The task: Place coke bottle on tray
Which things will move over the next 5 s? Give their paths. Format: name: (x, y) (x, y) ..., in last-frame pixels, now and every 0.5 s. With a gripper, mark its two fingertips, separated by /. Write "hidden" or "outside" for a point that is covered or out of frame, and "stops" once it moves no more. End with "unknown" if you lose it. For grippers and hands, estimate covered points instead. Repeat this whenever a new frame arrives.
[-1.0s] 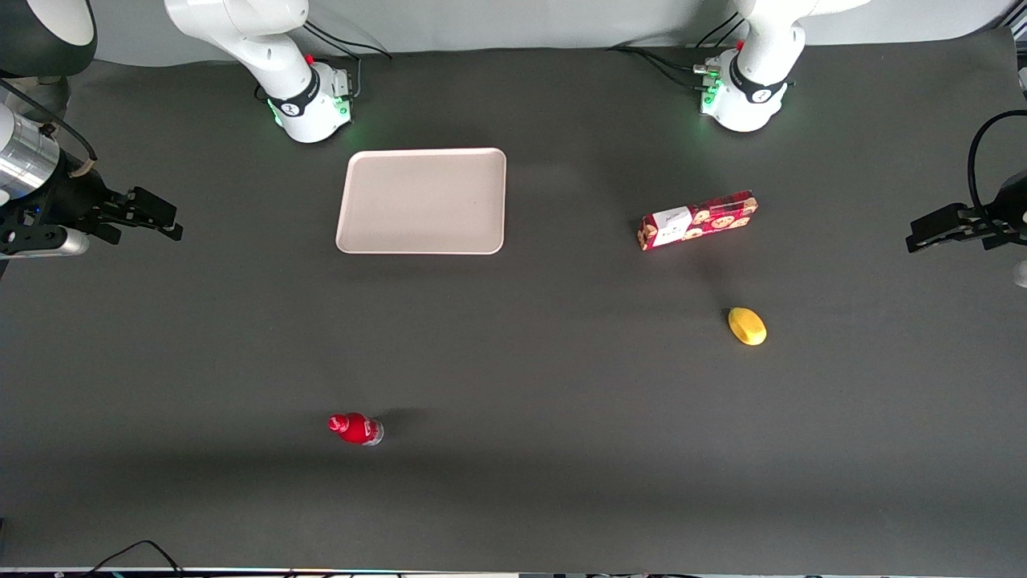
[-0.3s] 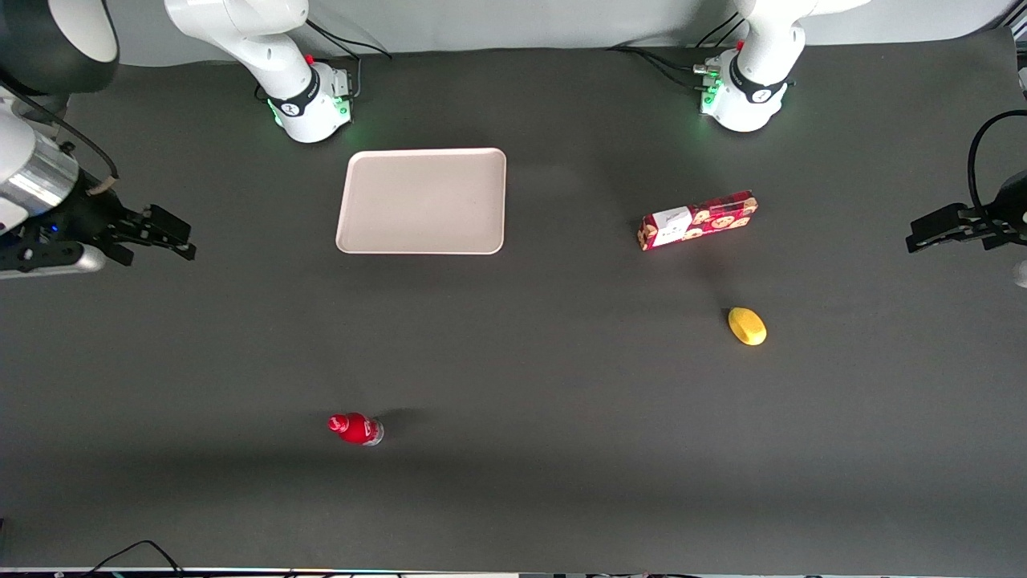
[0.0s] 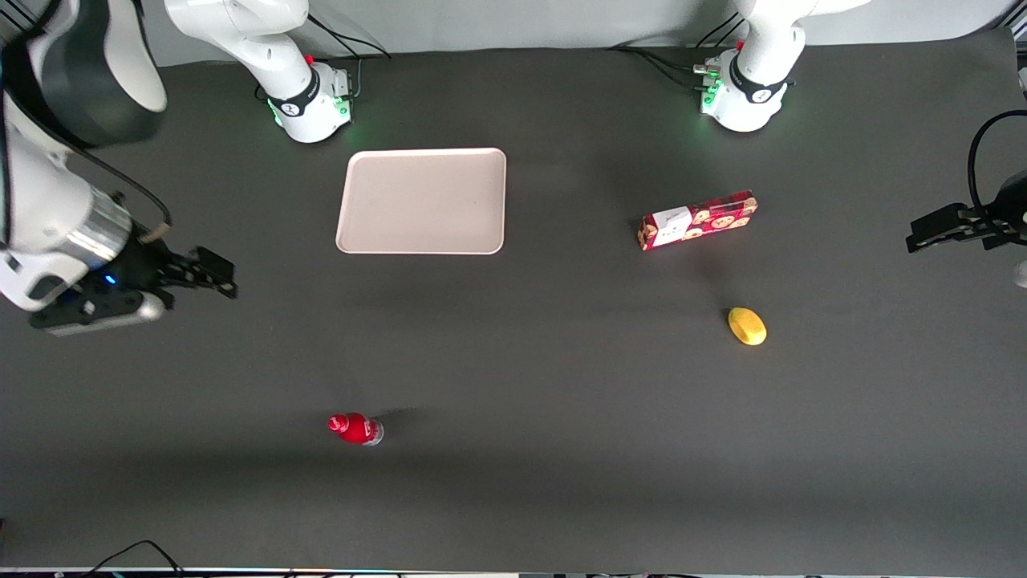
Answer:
red coke bottle: (356, 429) (356, 429) (356, 429) (356, 429) (356, 429) (358, 430) (348, 420) (270, 365) (232, 263) (272, 204) (314, 196)
gripper: (174, 304)/(232, 294) (258, 386)/(313, 374) (297, 426)/(348, 415) (311, 431)/(360, 421) (325, 428)/(366, 420) (337, 428)/(355, 424) (328, 419)/(346, 417) (245, 359)/(267, 358) (196, 251)/(220, 251) (245, 189)/(266, 189) (306, 181)/(324, 180)

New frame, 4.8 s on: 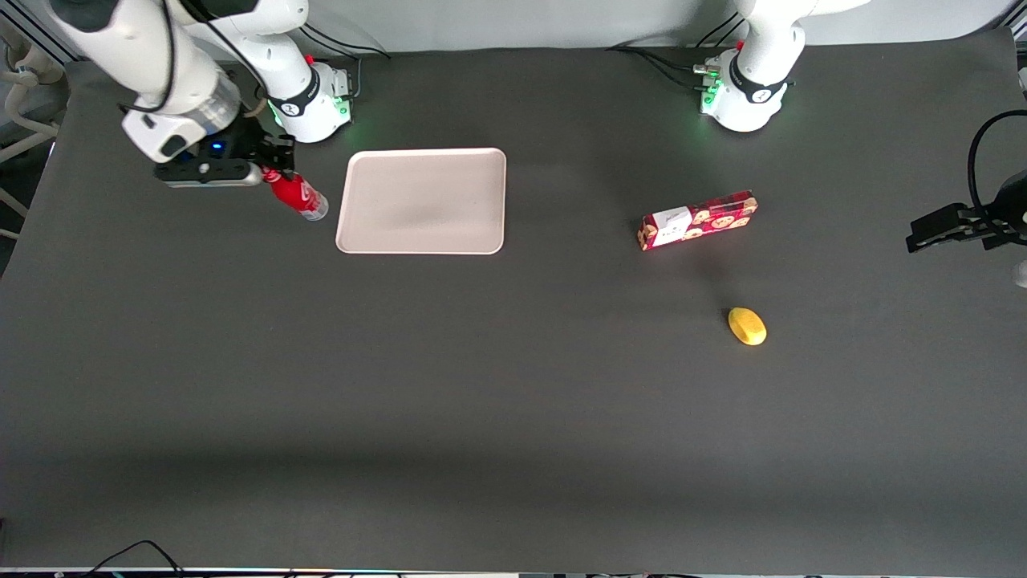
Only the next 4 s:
red coke bottle: (295, 191) (337, 201) (352, 202) (357, 199) stops
gripper: (274, 177)/(294, 177) (319, 191)/(337, 190) (336, 195)/(353, 194) (341, 191)/(357, 190) (336, 191)/(369, 189) (324, 200)/(368, 197) (246, 259)/(297, 260) (166, 322)/(222, 325) (157, 323)/(213, 325)

